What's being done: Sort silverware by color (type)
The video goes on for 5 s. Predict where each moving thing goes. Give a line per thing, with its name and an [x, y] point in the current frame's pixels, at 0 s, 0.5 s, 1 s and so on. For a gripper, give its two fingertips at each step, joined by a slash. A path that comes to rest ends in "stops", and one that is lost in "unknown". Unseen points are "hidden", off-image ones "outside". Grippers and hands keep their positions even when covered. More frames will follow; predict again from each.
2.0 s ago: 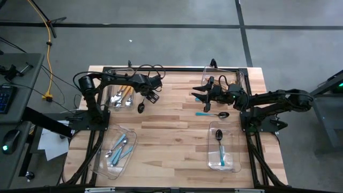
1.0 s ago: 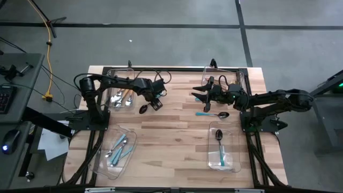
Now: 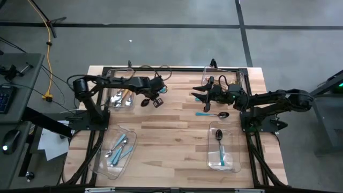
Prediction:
black spoon with teal handle: [153, 97] [155, 97] [156, 98] [156, 97] [156, 97] [165, 99] [170, 99] [172, 99] [172, 98] [176, 96] [183, 93]
robot's left gripper: [155, 97]/[155, 97] [166, 91]/[166, 91] [158, 97]/[158, 97] [158, 97]/[158, 97] [158, 96]/[158, 96] [166, 99]/[166, 99] [173, 98]/[173, 98] [174, 98]/[174, 98] [174, 98]/[174, 99] [170, 95]/[171, 99] [156, 92]/[156, 96]
robot's right gripper: [191, 93]/[192, 88] [191, 93]/[192, 89] [192, 93]/[192, 89] [192, 93]/[192, 88] [192, 88]/[194, 84] [179, 97]/[179, 93] [173, 98]/[173, 94] [173, 99]/[173, 96] [173, 97]/[173, 97] [173, 96]/[173, 96] [182, 92]/[182, 92]

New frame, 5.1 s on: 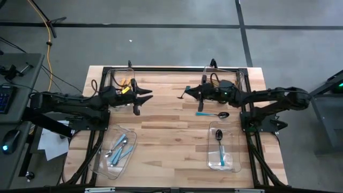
black spoon with teal handle: [184, 93] [185, 93] [190, 109] [215, 130] [224, 143] [223, 146] [222, 147] [221, 150] stops
robot's right gripper: [184, 91]/[184, 91] [186, 91]/[186, 91] [189, 107]/[189, 107] [216, 123]/[216, 123] [221, 139]/[221, 139] [219, 141]/[219, 141] [220, 141]/[220, 141] [219, 142]/[221, 141] [221, 154]/[222, 152] [197, 110]/[199, 105] [190, 97]/[191, 93]

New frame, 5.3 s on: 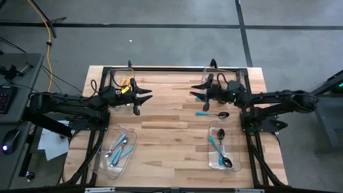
robot's right gripper: [190, 92]/[191, 88] [191, 94]/[192, 90] [191, 94]/[192, 90] [200, 98]/[202, 95] [210, 114]/[211, 111] [214, 124]/[216, 122] [212, 118]/[213, 115] [210, 119]/[211, 116] [213, 115]/[216, 113] stops

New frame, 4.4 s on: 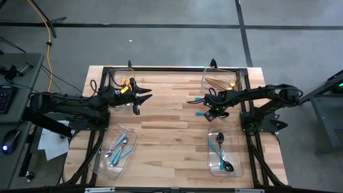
black spoon with teal handle: [213, 115] [213, 114] [213, 114] [213, 114] [213, 114] [213, 114] [213, 114] [191, 105] [180, 99] [178, 97] [177, 96]
robot's left gripper: [152, 91]/[153, 94] [152, 91]/[153, 94] [152, 90]/[153, 94] [152, 91]/[153, 94] [152, 91]/[153, 94] [152, 91]/[153, 94] [152, 91]/[153, 94] [152, 91]/[153, 95] [152, 91]/[153, 94] [155, 91]/[156, 94] [160, 93]/[160, 97]
robot's right gripper: [213, 115]/[215, 112] [213, 115]/[215, 112] [213, 115]/[215, 112] [213, 115]/[215, 113] [213, 117]/[215, 114] [214, 116]/[214, 115] [213, 115]/[213, 115] [191, 107]/[191, 107] [177, 97]/[177, 97] stops

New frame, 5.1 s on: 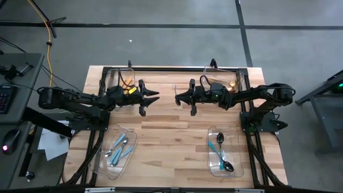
black spoon with teal handle: [177, 96] [177, 100] [185, 117] [208, 138] [227, 148] [222, 148] stops
robot's right gripper: [175, 96]/[175, 96] [175, 98]/[175, 98] [177, 111]/[177, 111] [212, 142]/[212, 142] [231, 148]/[231, 148] [222, 150]/[222, 150] [224, 149]/[224, 149] [221, 153]/[224, 151] [219, 136]/[221, 132] [215, 104]/[220, 100] [197, 89]/[201, 86]

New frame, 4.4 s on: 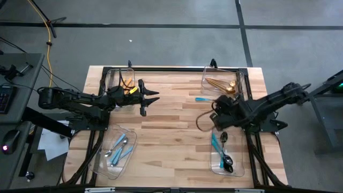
robot's right gripper: [217, 105]/[222, 101] [199, 92]/[203, 90] [194, 85]/[198, 82] [200, 92]/[202, 90] [205, 95]/[205, 95] [205, 97]/[205, 97] [205, 101]/[205, 101] [205, 101]/[205, 101] [212, 105]/[212, 105] [211, 108]/[212, 102] [210, 109]/[211, 102]

